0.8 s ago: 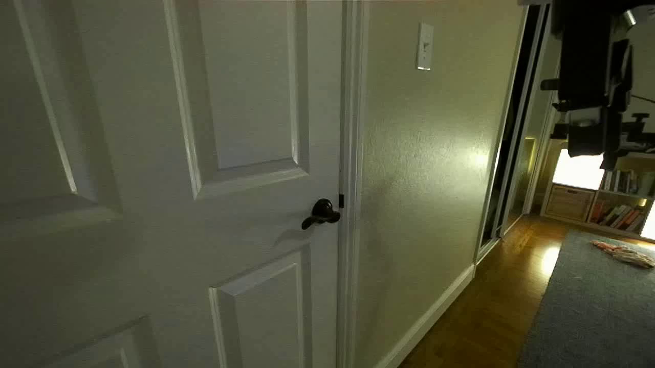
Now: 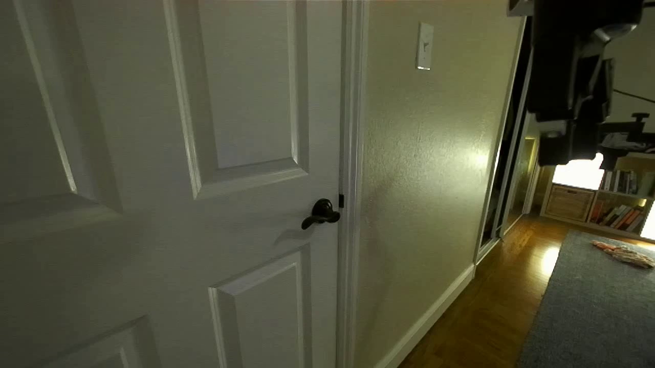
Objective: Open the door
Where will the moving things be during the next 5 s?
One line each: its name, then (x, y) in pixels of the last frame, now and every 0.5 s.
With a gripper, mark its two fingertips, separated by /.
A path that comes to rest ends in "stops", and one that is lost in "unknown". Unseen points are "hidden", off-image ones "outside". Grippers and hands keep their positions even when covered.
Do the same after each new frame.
gripper: (580, 158)/(554, 162) (472, 190)/(422, 186) (399, 195)/(352, 181) (397, 197)/(351, 183) (386, 211)/(342, 199) (352, 227)/(310, 212) (338, 230)/(304, 213) (324, 224)/(306, 214) (319, 226)/(306, 219) (319, 229)/(307, 223) (325, 249)/(316, 244)

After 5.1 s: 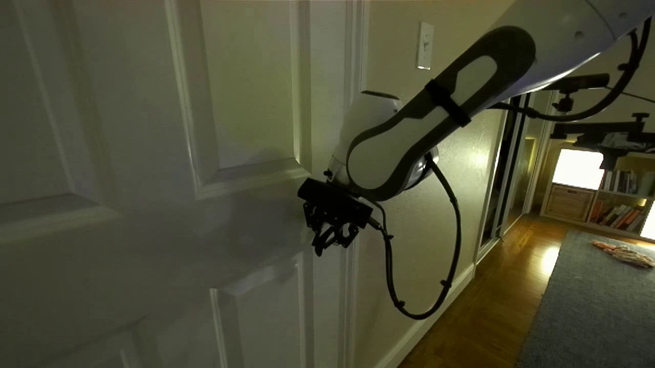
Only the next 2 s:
white paneled door with dark lever handle: (174, 184) (185, 184) (196, 184) (225, 184) (231, 184)
gripper: (325, 249)/(316, 245) (331, 256)/(322, 251) (348, 278)/(338, 274) (392, 314)/(383, 312) (486, 265)/(448, 263)

